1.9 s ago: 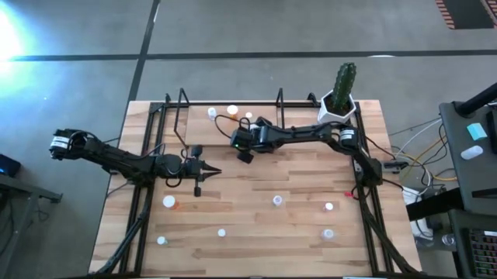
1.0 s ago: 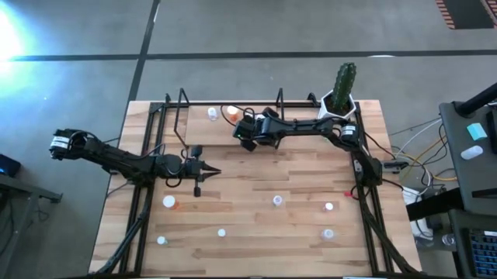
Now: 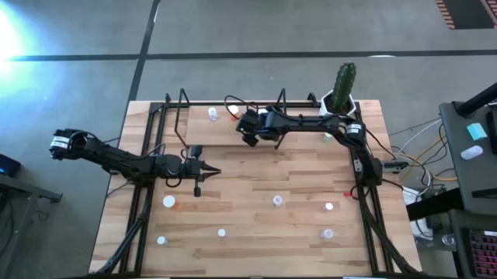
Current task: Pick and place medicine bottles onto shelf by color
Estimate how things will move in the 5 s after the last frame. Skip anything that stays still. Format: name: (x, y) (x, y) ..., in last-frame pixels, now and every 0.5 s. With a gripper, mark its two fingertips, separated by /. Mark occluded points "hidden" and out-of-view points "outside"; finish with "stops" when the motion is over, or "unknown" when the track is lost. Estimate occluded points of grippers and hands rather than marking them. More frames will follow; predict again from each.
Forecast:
clear bottle with white cap: (277, 201) (277, 201) (277, 201) (277, 201) (277, 201) (277, 201) (277, 201) (277, 202) (273, 207) hidden (290, 212)
robot's right gripper: (259, 120)/(259, 120) (253, 124)/(253, 123) (250, 124)/(250, 124) (249, 119)/(249, 119) (246, 123)/(246, 123) (251, 161)/(251, 161) (278, 195)/(279, 190) (274, 213)/(274, 197) (272, 206)/(274, 195) (271, 202)/(281, 190) (270, 209)/(282, 200)

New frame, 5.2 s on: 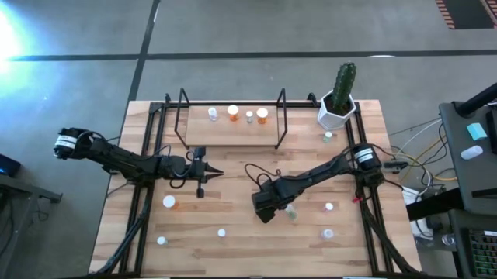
clear bottle with white cap: (290, 212) hidden hidden hidden hidden (255, 177) (253, 177) (250, 177) (254, 178) (257, 178) (259, 178)
robot's left gripper: (224, 173)/(224, 173) (224, 173)/(224, 173) (224, 173)/(224, 173) (224, 173)/(224, 173) (224, 173)/(224, 173) (224, 173)/(224, 173) (224, 173)/(224, 173) (224, 173)/(224, 173) (228, 175)/(228, 177) (229, 176)/(226, 186) (227, 175)/(223, 185)
robot's right gripper: (270, 213)/(281, 204) (286, 215)/(294, 203) (287, 219)/(293, 209) (268, 213)/(271, 207) (244, 189)/(246, 183) (247, 178)/(249, 172) (248, 179)/(250, 171) (249, 181)/(253, 169) (252, 181)/(255, 171) (253, 182)/(255, 175) (253, 183)/(254, 175)

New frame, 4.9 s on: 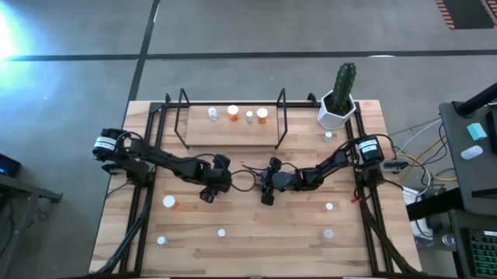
clear bottle with white cap: (259, 178) (259, 178) (259, 178) (259, 179) (259, 179) (259, 179) (259, 179) hidden hidden (236, 184) (245, 180)
robot's left gripper: (227, 176)/(223, 185) (221, 174)/(217, 181) (216, 172)/(211, 179) (204, 172)/(198, 178) (196, 171)/(196, 179) (201, 172)/(200, 180) (217, 179)/(216, 184) (227, 186)/(225, 191) (229, 187)/(227, 193) (229, 183)/(225, 195) (230, 173)/(228, 188)
robot's right gripper: (253, 182)/(254, 175) (253, 183)/(255, 175) (253, 183)/(255, 176) (253, 183)/(255, 176) (253, 184)/(254, 177) (253, 184)/(254, 177) (247, 188)/(248, 179) (235, 195)/(237, 180) (234, 196)/(234, 186) (237, 193)/(238, 186) (250, 181)/(251, 174)

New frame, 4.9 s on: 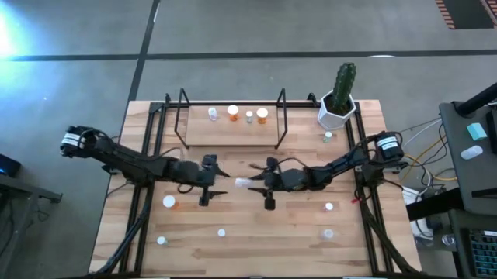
clear bottle with white cap: (244, 183) (248, 169) (245, 177) (246, 181) (246, 177) (235, 140) (234, 134) (233, 128) stops
robot's left gripper: (231, 177)/(228, 191) (219, 170)/(216, 187) (238, 171)/(235, 189) (243, 174)/(241, 189) (242, 173)/(241, 181) (239, 135)/(241, 141) (235, 118)/(239, 122) (235, 121)/(239, 124) (233, 121)/(237, 125) stops
robot's right gripper: (248, 186)/(248, 179) (255, 174)/(256, 166) (253, 180)/(253, 171) (253, 184)/(253, 175) (249, 182)/(250, 170) (257, 166)/(261, 157) (277, 177)/(277, 177) (278, 181)/(278, 180) (278, 181)/(278, 180) (278, 181)/(278, 180) (282, 184)/(282, 184)

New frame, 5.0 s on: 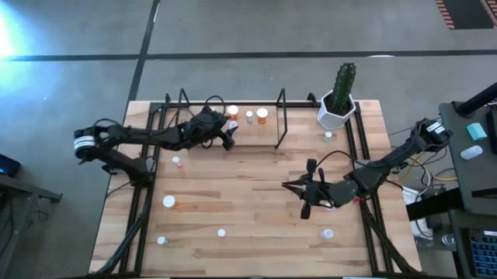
clear bottle with white cap: (327, 234) hidden (327, 234) hidden hidden hidden hidden hidden hidden hidden (262, 126)
robot's left gripper: (231, 118)/(237, 127) (230, 151)/(232, 162) (229, 154)/(231, 166) (229, 154)/(231, 166) (225, 153)/(227, 165) (218, 151)/(220, 164) stops
robot's right gripper: (282, 184)/(282, 184) (306, 220)/(306, 213) (328, 243)/(333, 229) (327, 242)/(330, 231) (321, 241)/(322, 234) (263, 175)/(265, 169) (249, 136)/(251, 131) (257, 127)/(259, 123) (259, 125)/(262, 121) (259, 126)/(264, 120) (254, 122)/(261, 113)

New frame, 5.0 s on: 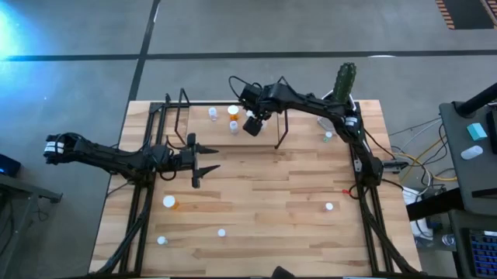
small pinkish bottle with white cap: (328, 207) (328, 207) (328, 207) hidden hidden hidden hidden hidden (279, 197) (260, 174) (260, 174)
robot's right gripper: (255, 121)/(261, 112) (278, 146)/(279, 145) (319, 191)/(321, 188) (326, 210)/(333, 201) (326, 213)/(332, 204) (332, 218)/(334, 207) (328, 218)/(327, 208) (319, 217)/(319, 213) (274, 200)/(275, 195) (255, 174)/(257, 169) (253, 174)/(255, 170)

